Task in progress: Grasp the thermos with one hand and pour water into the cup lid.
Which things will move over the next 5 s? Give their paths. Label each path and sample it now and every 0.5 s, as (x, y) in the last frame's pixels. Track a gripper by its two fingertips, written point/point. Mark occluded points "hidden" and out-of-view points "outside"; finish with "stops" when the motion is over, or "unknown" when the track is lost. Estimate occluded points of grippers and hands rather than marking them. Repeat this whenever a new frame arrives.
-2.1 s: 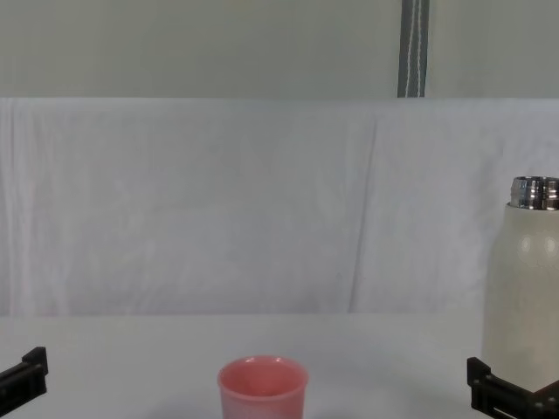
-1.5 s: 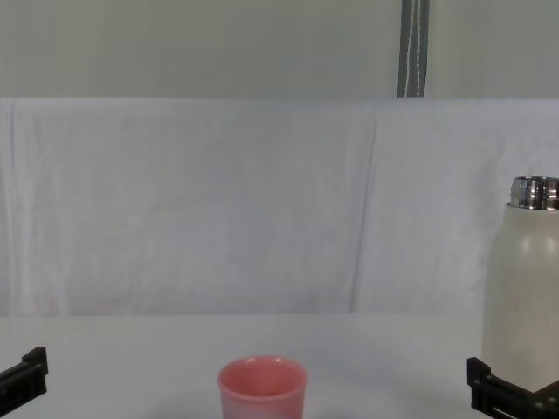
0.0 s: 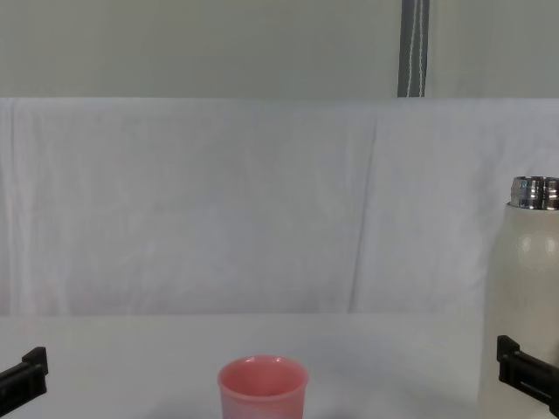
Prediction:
cream thermos with steel neck: (528, 319) (528, 319) (528, 319) (528, 319) (528, 319) (528, 317) (525, 302) (521, 288) (515, 275) (499, 266) (482, 258)
robot's right gripper: (502, 329)/outside (508, 321)/outside (501, 310)/outside (490, 305)/outside (484, 301)/outside (482, 300)/outside (483, 300)/(557, 299) (478, 283)/(553, 281) (474, 255)/(549, 251) (459, 255)/(533, 240) (436, 253)/(507, 222)

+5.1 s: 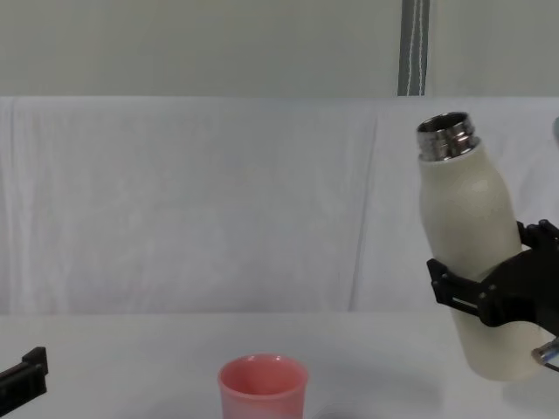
cream thermos with steel neck: (479, 256) (457, 270) (433, 288) (411, 304) (405, 318) (400, 321) (402, 321) (400, 316) (398, 311) (395, 306) (396, 313)
robot's right gripper: (430, 255)/(500, 220) (407, 282)/(469, 229) (380, 308)/(433, 243) (364, 330)/(408, 257) (367, 350)/(405, 273) (366, 358)/(399, 280) (370, 356)/(402, 279) (371, 355)/(403, 277) (364, 341)/(388, 261) (367, 346)/(384, 264) (369, 354)/(383, 272)

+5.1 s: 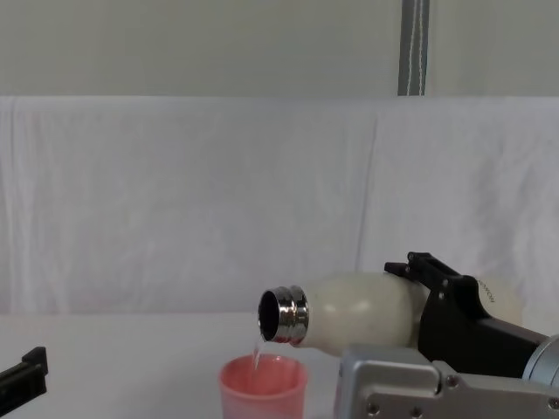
cream thermos with steel neck: (396, 314) (398, 314) (400, 314) (403, 315) (405, 313) (405, 311) (406, 308) (407, 307) (407, 305) (406, 302) (415, 297)
robot's right gripper: (369, 354)/(382, 273) (372, 355)/(384, 274) (374, 352)/(386, 272) (378, 356)/(388, 275) (380, 353)/(389, 273) (381, 352)/(390, 272) (381, 349)/(390, 269) (381, 349)/(389, 268) (382, 346)/(391, 266) (379, 344)/(390, 264) (371, 333)/(395, 253)

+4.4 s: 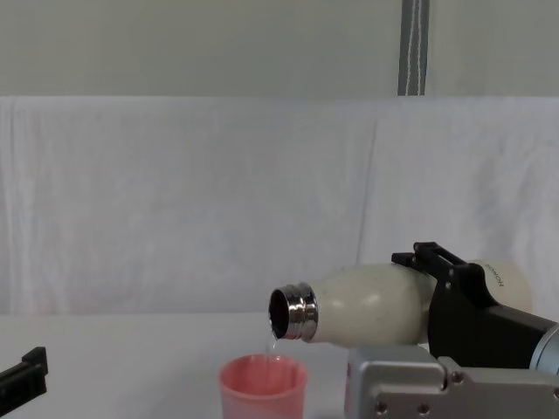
cream thermos with steel neck: (405, 303) (414, 298) (422, 293) (433, 290) (445, 288) (455, 285) (471, 287) (496, 299) (513, 309) (524, 313) (525, 314)
robot's right gripper: (380, 344)/(390, 264) (371, 336)/(393, 256) (378, 319)/(417, 244) (392, 308)/(443, 244) (397, 302)/(455, 245) (398, 302)/(455, 245) (423, 287)/(490, 248) (452, 293)/(522, 270) (470, 295)/(542, 282) (483, 292)/(556, 288) (481, 293)/(554, 289)

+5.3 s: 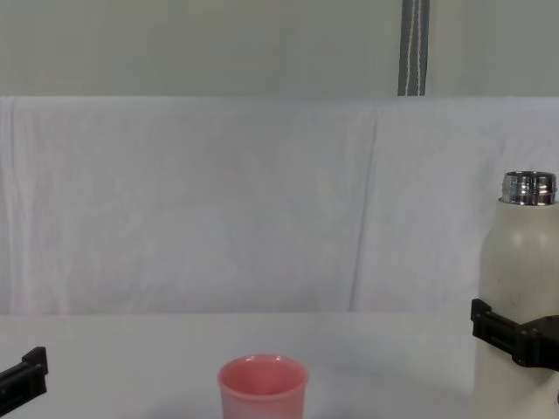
robot's right gripper: (478, 295)/(551, 291) (477, 295)/(550, 291) (477, 295)/(550, 291) (476, 295)/(552, 290) (477, 293)/(553, 288) (484, 291)/outside (499, 298)/outside (519, 313)/outside (490, 350)/outside (468, 376)/(553, 361) (451, 376)/(534, 362)

